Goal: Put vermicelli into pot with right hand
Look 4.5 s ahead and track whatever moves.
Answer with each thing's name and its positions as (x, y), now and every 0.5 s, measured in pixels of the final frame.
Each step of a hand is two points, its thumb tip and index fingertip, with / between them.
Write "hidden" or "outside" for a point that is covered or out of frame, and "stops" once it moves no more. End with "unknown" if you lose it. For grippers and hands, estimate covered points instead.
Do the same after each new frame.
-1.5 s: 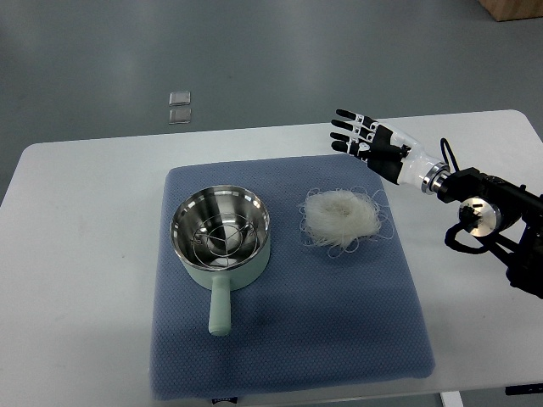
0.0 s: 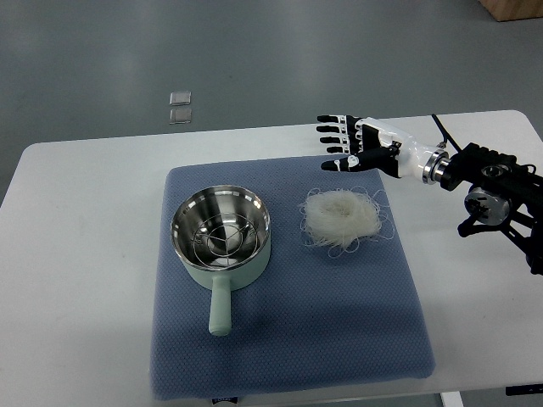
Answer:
white vermicelli bundle: (342, 218) (342, 218) (342, 218) (341, 218) (339, 219) (344, 210) (313, 155) (225, 156) (195, 218) (203, 231)
black and white robot hand: (322, 166)/(317, 119) (326, 200)/(311, 145) (331, 228)/(306, 173) (336, 238)/(310, 184) (334, 236)/(321, 192) (341, 215)/(338, 177) (311, 162)/(307, 119) (227, 164)/(212, 114) (199, 220)/(172, 169) (211, 223)/(169, 160)

